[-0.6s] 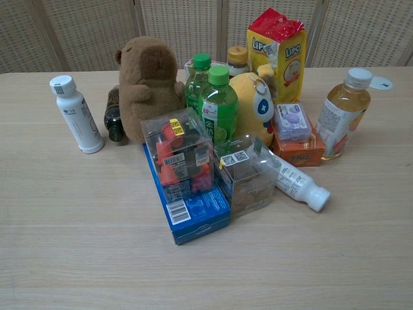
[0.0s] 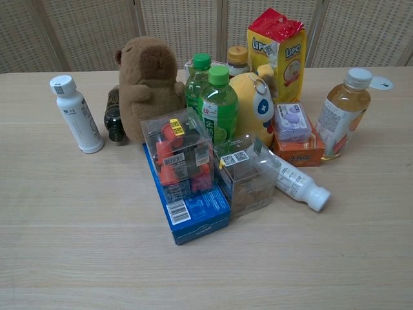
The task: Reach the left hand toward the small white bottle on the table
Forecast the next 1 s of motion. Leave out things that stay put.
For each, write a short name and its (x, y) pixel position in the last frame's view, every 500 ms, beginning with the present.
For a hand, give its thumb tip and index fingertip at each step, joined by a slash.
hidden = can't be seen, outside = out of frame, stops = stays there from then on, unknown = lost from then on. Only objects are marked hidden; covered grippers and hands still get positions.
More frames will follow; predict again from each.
robot hand: outside (33, 121)/(29, 58) (76, 129)/(63, 84)

